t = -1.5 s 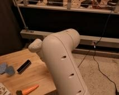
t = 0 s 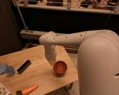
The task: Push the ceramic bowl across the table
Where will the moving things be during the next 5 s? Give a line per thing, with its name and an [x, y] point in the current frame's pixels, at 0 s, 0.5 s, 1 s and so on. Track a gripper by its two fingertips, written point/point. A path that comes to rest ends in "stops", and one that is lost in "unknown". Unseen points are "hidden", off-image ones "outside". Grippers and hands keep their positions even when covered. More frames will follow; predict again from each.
red ceramic bowl: [60, 68] [62, 68] [63, 67] [65, 67] [68, 67] [68, 67] [68, 67] [68, 67] [68, 67] [68, 67] [70, 67]
robot's right gripper: [51, 64]/[52, 63] [49, 67]/[50, 67] [49, 68]/[50, 67] [58, 66]/[58, 65] [72, 66]/[73, 66] [63, 65]/[64, 65] [58, 68]/[58, 67] [55, 71]/[55, 71] [57, 68]/[58, 68] [58, 68]/[59, 68] [60, 68]/[61, 67]

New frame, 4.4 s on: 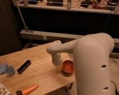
red ceramic bowl: [68, 67] [69, 67] [72, 67] [80, 66] [80, 75] [81, 76] [79, 80] [78, 83] [77, 84] [77, 84] [75, 84]
robot's right gripper: [58, 68]/[59, 68] [59, 68]/[60, 67] [63, 68]/[63, 67] [71, 65]/[72, 64] [83, 64]/[84, 64] [67, 61]/[68, 61] [52, 62]/[54, 62] stops

